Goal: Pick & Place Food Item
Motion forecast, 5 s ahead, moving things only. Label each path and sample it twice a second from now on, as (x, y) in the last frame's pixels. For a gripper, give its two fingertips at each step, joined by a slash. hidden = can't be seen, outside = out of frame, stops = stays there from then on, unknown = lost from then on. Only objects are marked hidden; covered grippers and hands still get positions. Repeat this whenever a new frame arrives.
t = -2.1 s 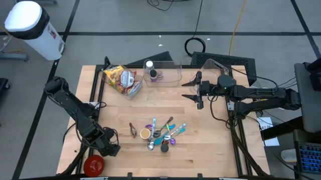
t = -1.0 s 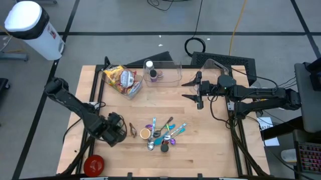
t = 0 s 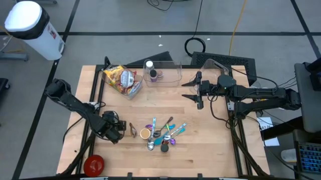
green-capped spice bottle: hidden hidden hidden (130, 106) (150, 91) (161, 84) (162, 81) (161, 80) (162, 87) (163, 90) (163, 91)
robot's left gripper: (109, 124)/(119, 124) (110, 126)/(119, 125) (111, 126)/(117, 127) (130, 109)/(134, 114) (157, 92)/(158, 98) (161, 85)/(160, 92) (164, 84)/(164, 89) (163, 81)/(163, 86) (162, 88)/(162, 94) (163, 91)/(163, 97) (164, 92)/(164, 98)
robot's right gripper: (182, 94)/(182, 85) (182, 94)/(182, 85) (182, 94)/(182, 85) (182, 95)/(182, 86) (181, 92)/(182, 84) (177, 81)/(180, 74) (165, 82)/(167, 72) (167, 83)/(168, 74) (167, 88)/(167, 79) (164, 91)/(164, 81) (163, 91)/(163, 84)

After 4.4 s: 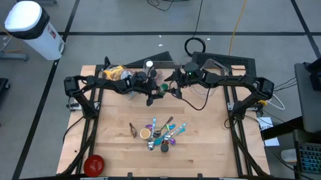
green-capped spice bottle: (162, 90) (163, 90) (163, 91) (164, 85) (165, 76) (172, 67) (174, 67) stops
robot's left gripper: (163, 92)/(163, 97) (163, 92)/(163, 98) (164, 92)/(164, 98) (164, 88)/(166, 98) (156, 77)/(160, 85) (153, 75)/(158, 82) (153, 76)/(157, 83) (153, 76)/(157, 83) (153, 76)/(157, 83) (153, 76)/(157, 83) (151, 77)/(155, 84)
robot's right gripper: (164, 90)/(164, 80) (163, 92)/(163, 83) (163, 91)/(163, 85) (163, 89)/(164, 83) (167, 75)/(169, 69) (171, 64)/(173, 59) (173, 66)/(175, 62) (172, 68)/(175, 63) (172, 68)/(175, 63) (172, 65)/(176, 58) (174, 79)/(177, 70)

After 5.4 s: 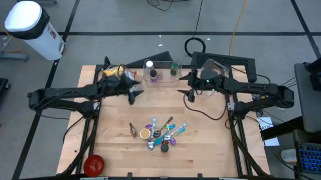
robot's left gripper: (141, 83)/(145, 90) (134, 112)/(133, 119) (133, 118)/(131, 125) (129, 121)/(128, 128) (132, 122)/(129, 130) (132, 125)/(131, 129) (133, 123)/(133, 125) (135, 118)/(134, 124) (134, 122)/(133, 128) (134, 120)/(134, 126) (135, 124)/(137, 131)

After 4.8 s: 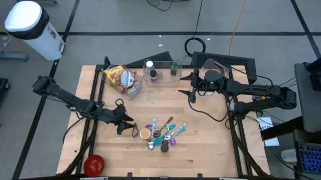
small brown food packet: (135, 130) (135, 129) (136, 123) (142, 114) (151, 109) (156, 105) (155, 107) (155, 106) (157, 102) (159, 98) (163, 79)
robot's left gripper: (134, 120)/(135, 126) (135, 125)/(138, 132) (136, 125)/(136, 125) (144, 110)/(144, 110) (152, 104)/(152, 104) (157, 104)/(157, 105) (159, 104)/(159, 109) (154, 100)/(154, 106) stops
robot's right gripper: (178, 90)/(180, 79) (178, 89)/(180, 79) (178, 90)/(180, 79) (178, 89)/(180, 79) (178, 90)/(180, 79) (173, 92)/(174, 82) (166, 103)/(165, 93) (160, 108)/(159, 98) (155, 109)/(154, 102) (157, 103)/(157, 102) (165, 74)/(165, 74)

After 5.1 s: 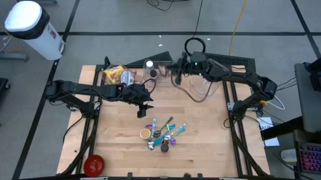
small brown food packet: (164, 71) (164, 64) (165, 68) stops
robot's left gripper: (153, 101)/(153, 107) (153, 101)/(154, 107) (153, 101)/(154, 107) (153, 101)/(154, 107) (153, 101)/(154, 107) (154, 100)/(154, 106) (157, 99)/(157, 105) (159, 106)/(158, 113) (156, 133)/(153, 140) (155, 120)/(156, 129) (149, 127)/(149, 139)
robot's right gripper: (167, 67)/(167, 67) (165, 61)/(165, 61) (165, 64)/(165, 64) (165, 67)/(166, 65) (169, 73)/(171, 67) (180, 86)/(182, 80) (182, 86)/(184, 79) stops

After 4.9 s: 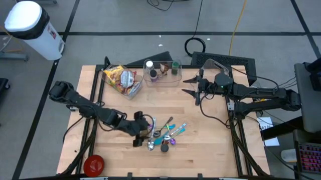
round tan food cup: (144, 133) (144, 133) (145, 131) (145, 129) (146, 126) (147, 122) (148, 119) (145, 116) (151, 102) (158, 95) (159, 96)
iridescent purple spoon: (156, 127) (156, 127) (157, 126) (157, 126) (158, 124) (160, 123) stops
robot's left gripper: (150, 125)/(150, 137) (146, 126)/(146, 138) (145, 126)/(145, 138) (148, 123)/(147, 135) (147, 120)/(148, 131) (150, 119)/(151, 130) (151, 118)/(152, 128) (151, 117)/(152, 125) (157, 97)/(159, 106) (159, 93)/(161, 102) (160, 95)/(163, 104)
robot's right gripper: (182, 89)/(183, 81) (182, 89)/(183, 82) (182, 89)/(183, 82) (182, 89)/(183, 82) (182, 89)/(183, 82) (182, 89)/(183, 82) (182, 89)/(183, 82) (182, 89)/(183, 82) (182, 89)/(183, 82) (173, 95)/(175, 84) (162, 103)/(162, 90)

